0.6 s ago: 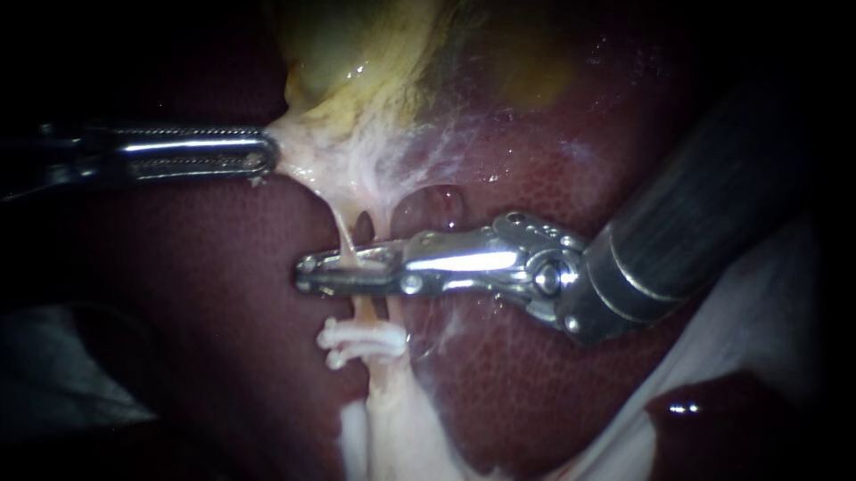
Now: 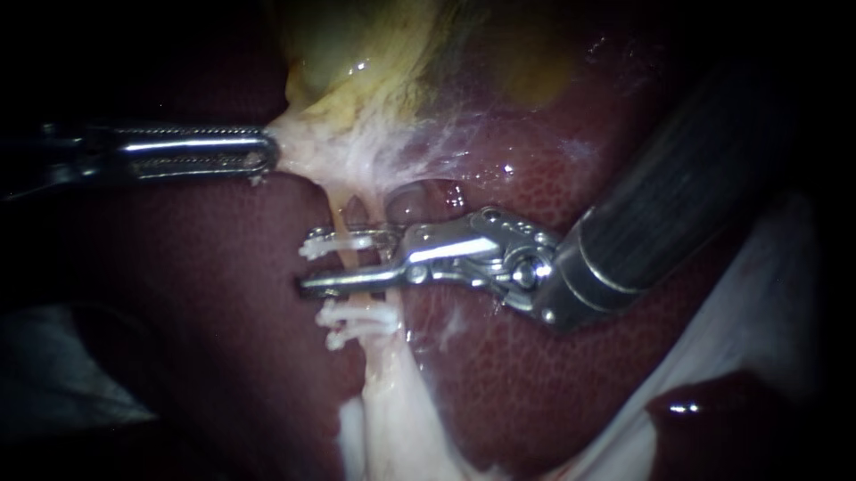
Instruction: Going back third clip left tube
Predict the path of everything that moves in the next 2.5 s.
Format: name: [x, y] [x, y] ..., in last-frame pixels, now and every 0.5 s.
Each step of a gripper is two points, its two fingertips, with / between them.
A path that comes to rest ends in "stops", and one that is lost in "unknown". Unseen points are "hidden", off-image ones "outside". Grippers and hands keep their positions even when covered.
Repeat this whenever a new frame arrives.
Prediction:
white surgical clip: [337, 243] [344, 243] [338, 241] [337, 242] [348, 247] [374, 261]
pale gallbladder neck with ducts: [350, 208] [352, 208] [349, 206] [348, 206] [358, 211] [383, 226]
left gripper: [277, 144]/[276, 160] [276, 144]/[274, 160] [270, 142]/[269, 159] [269, 142]/[267, 159] [285, 149]/[283, 166] [324, 167]/[322, 183]
right gripper: [308, 234]/[298, 287] [324, 235]/[318, 289] [401, 263]/[389, 324] [477, 254]/[479, 332] [521, 233]/[525, 316] [536, 228]/[540, 311]

